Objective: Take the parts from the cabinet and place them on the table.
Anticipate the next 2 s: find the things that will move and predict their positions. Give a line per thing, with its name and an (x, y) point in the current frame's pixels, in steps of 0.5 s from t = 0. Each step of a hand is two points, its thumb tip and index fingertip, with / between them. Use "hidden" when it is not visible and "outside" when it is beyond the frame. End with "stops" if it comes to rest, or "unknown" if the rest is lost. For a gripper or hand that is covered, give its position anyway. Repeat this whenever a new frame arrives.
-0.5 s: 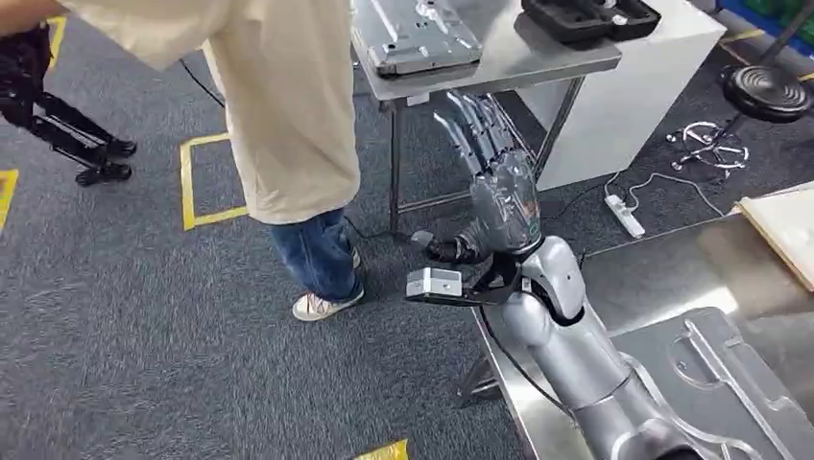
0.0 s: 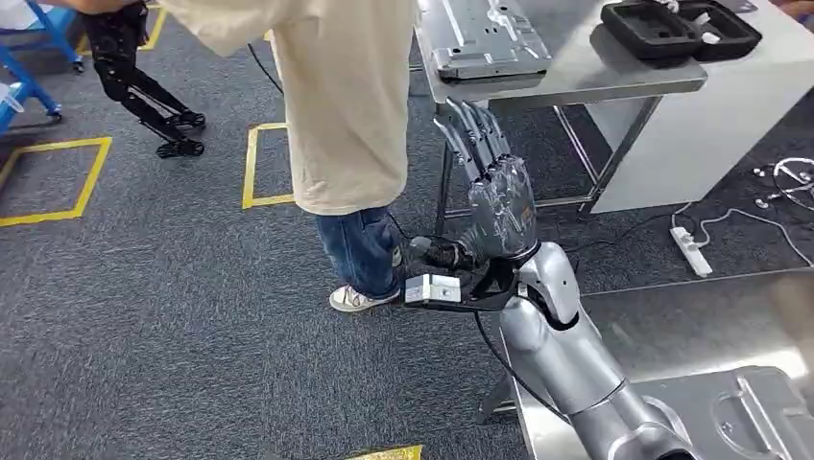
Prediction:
right five-fingered robot hand: (413, 243)/(435, 119) (410, 248)/(432, 122) (413, 258)/(435, 139) (414, 272)/(435, 155) (424, 272)/(445, 160)

